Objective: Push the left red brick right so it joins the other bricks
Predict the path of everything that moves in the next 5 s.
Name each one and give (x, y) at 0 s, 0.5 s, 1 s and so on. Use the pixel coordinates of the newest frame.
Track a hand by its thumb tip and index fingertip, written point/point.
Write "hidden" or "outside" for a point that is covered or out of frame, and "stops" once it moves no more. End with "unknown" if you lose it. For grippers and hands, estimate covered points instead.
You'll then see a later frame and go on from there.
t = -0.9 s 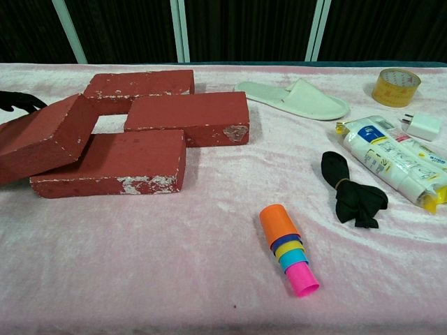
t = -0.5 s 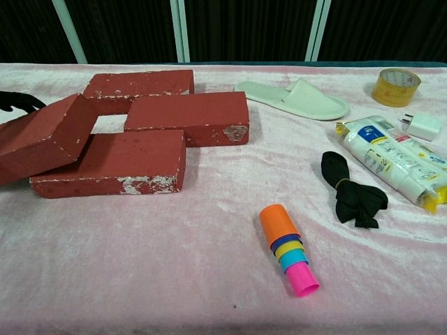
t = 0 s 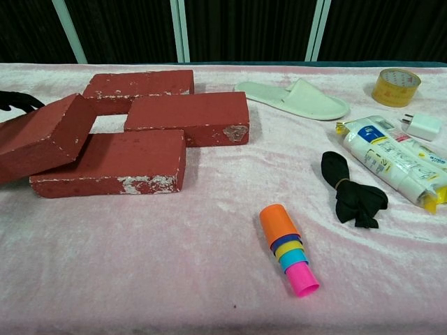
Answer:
red brick: (34, 140) (25, 126) (33, 72) (50, 69) (50, 89) (50, 100) (54, 105) (57, 106) (59, 106) stops
robot hand: (0, 165)/(45, 107) (0, 143)/(38, 93) (0, 91)/(36, 42) (24, 85)/(71, 41) (31, 104)/(71, 62) (33, 115)/(76, 75) (39, 119)/(80, 80) (41, 121)/(83, 81) (44, 122)/(87, 81) (49, 122)/(91, 81) (50, 124)/(91, 83)

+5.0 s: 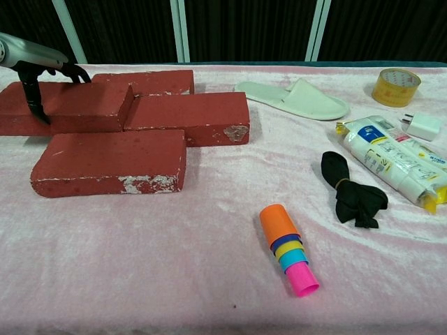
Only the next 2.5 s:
red brick: (62, 108) (63, 110) (64, 114) (67, 122) stops
robot hand: (50, 124)/(91, 83) (51, 126)/(92, 84) (53, 127)/(92, 84) (54, 121)/(92, 77) (31, 105)/(64, 55) outside

